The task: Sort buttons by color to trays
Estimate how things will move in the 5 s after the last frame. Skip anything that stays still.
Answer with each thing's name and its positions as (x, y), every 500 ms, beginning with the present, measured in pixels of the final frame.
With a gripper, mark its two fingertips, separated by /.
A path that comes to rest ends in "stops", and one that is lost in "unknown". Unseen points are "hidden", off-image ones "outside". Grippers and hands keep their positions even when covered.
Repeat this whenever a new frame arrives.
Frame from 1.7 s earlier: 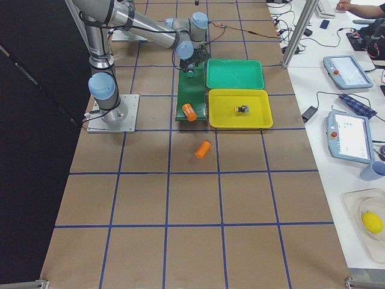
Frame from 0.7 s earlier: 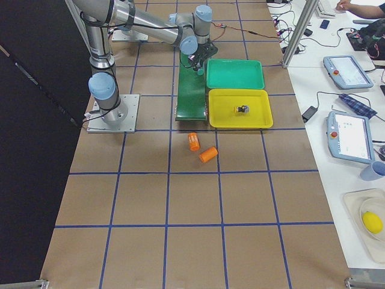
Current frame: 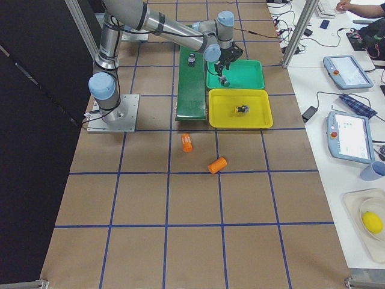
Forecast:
green push button: (191, 60) (191, 62) (191, 64) (191, 66) (191, 68) (191, 70) (192, 71) (194, 70) (196, 69) (203, 66) (213, 62)
robot's right gripper: (227, 71)/(220, 76) (223, 60)/(213, 68) (207, 55)/(195, 60) (202, 58)/(189, 62) (201, 63)/(188, 66) (200, 67)/(187, 70) (198, 69)/(185, 72) (196, 72)/(185, 74) (197, 71)/(190, 73) (204, 63)/(198, 66) (216, 60)/(211, 63)

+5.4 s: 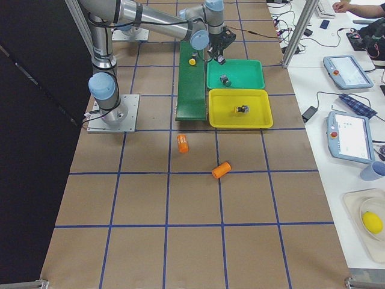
green push button: (220, 59) (218, 66) (215, 72) (214, 75) stops
yellow push button: (193, 60) (193, 62) (193, 63) (193, 65) (193, 67) (193, 69) (193, 71) (195, 72) (199, 72) (210, 84) (221, 96)
robot's right gripper: (221, 57)/(216, 61) (227, 51)/(221, 58) (219, 51)/(210, 60) (207, 57)/(195, 63) (206, 59)/(193, 63) (202, 63)/(189, 66) (201, 67)/(188, 70) (198, 73)/(191, 75) (198, 73)/(194, 74) (210, 73)/(206, 75) (226, 89)/(224, 93)

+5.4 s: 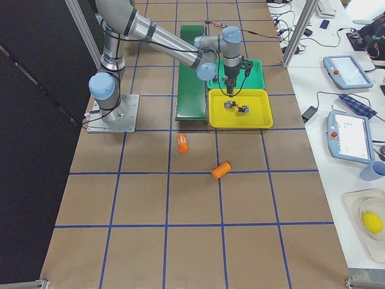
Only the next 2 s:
robot's right gripper: (234, 89)/(231, 97) (224, 73)/(220, 84) (204, 51)/(200, 62) (194, 48)/(192, 58) (194, 42)/(193, 54)

